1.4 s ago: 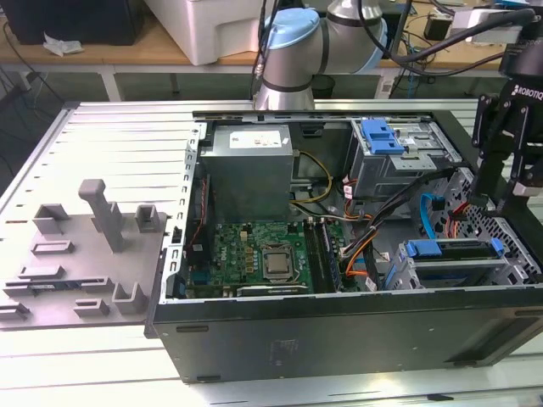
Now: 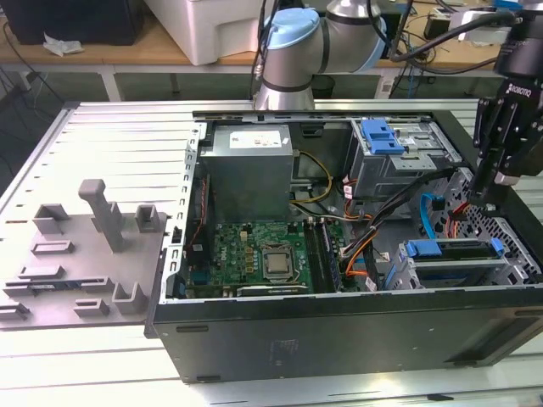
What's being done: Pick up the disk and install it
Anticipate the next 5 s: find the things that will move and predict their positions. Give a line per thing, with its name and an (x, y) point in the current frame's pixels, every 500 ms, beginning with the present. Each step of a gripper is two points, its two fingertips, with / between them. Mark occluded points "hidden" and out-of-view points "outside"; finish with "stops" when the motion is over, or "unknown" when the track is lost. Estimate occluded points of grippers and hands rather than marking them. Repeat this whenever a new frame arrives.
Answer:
gripper: (483, 192)/(493, 202) (477, 188)/(486, 197) (468, 179)/(476, 187) (470, 179)/(478, 187) (471, 179)/(479, 187) (471, 182)/(479, 189) stops

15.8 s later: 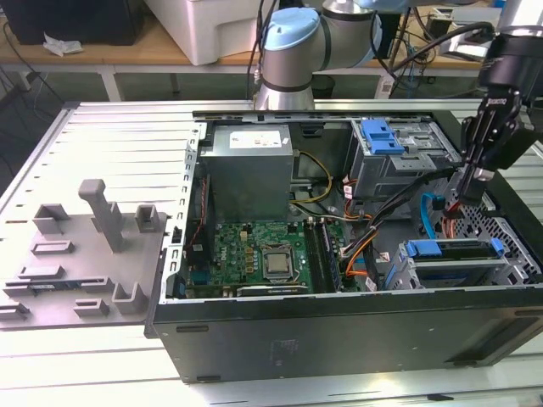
black power cable connector: (467, 198) (460, 199) (456, 200) (454, 200) (453, 201) (453, 201) (453, 202) (453, 203) stops
gripper: (468, 195)/(471, 197) (461, 196)/(463, 197) (458, 197)/(460, 199) (456, 197)/(458, 198) (454, 196)/(456, 198) (454, 198)/(456, 200) (455, 198)/(456, 201) (455, 198)/(457, 201) (456, 199)/(458, 202) (456, 201)/(458, 204) (455, 204)/(457, 207)

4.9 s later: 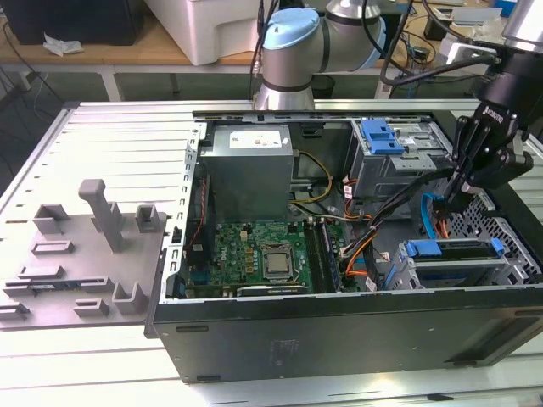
black power cable connector: (453, 206) (453, 209) (453, 210) (454, 211) (454, 211) (456, 211) (457, 211) (459, 211) stops
gripper: (455, 203)/(457, 206) (455, 206)/(457, 209) (456, 208)/(457, 211) (456, 208)/(457, 211) (456, 208)/(458, 211) (458, 208)/(460, 211) (460, 209)/(461, 212) (460, 209)/(462, 212) stops

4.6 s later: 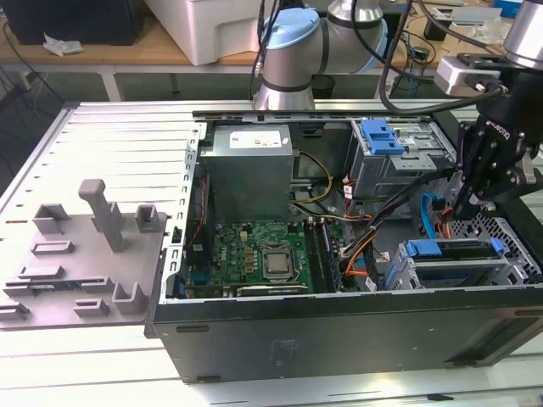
gripper: (463, 210)/(465, 214) (463, 212)/(465, 216) (466, 215)/(468, 219) (468, 218)/(471, 222) (467, 218)/(469, 221) (465, 217)/(468, 221) (466, 217)/(468, 221) (466, 217)/(468, 221) (466, 218)/(468, 222) (467, 220)/(469, 224) (468, 221)/(470, 225)

